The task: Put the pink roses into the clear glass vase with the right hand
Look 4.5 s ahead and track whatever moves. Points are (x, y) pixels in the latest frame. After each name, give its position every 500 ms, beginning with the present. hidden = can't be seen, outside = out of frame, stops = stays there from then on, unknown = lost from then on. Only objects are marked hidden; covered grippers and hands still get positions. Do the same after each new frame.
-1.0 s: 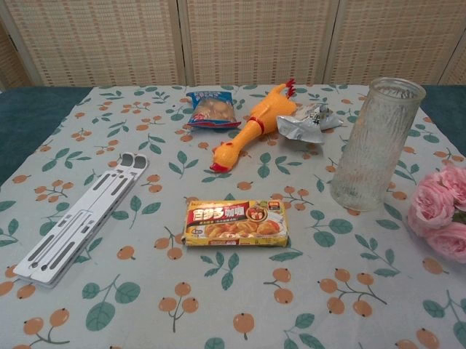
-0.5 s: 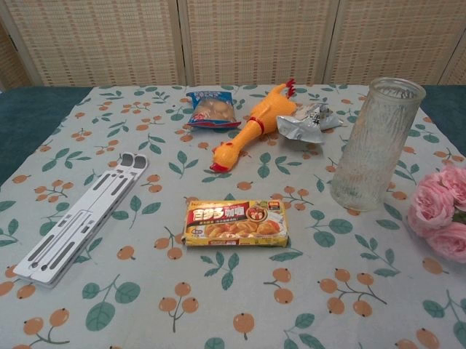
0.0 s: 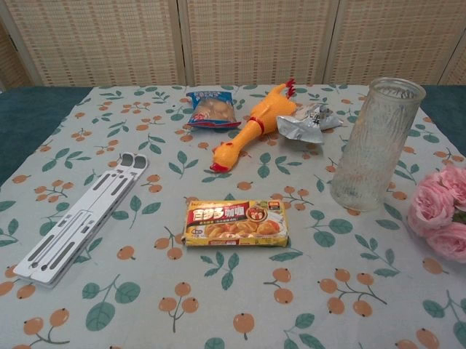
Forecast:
pink rose bouquet: (441, 212) (439, 210) (445, 192) (461, 145) (444, 22) (409, 16) (386, 19) (421, 31) (424, 51) (390, 49)
clear glass vase: (376, 144) (376, 144) (376, 144) (376, 144) (376, 144) (376, 144) (376, 144) (376, 144) (388, 148) (376, 144)

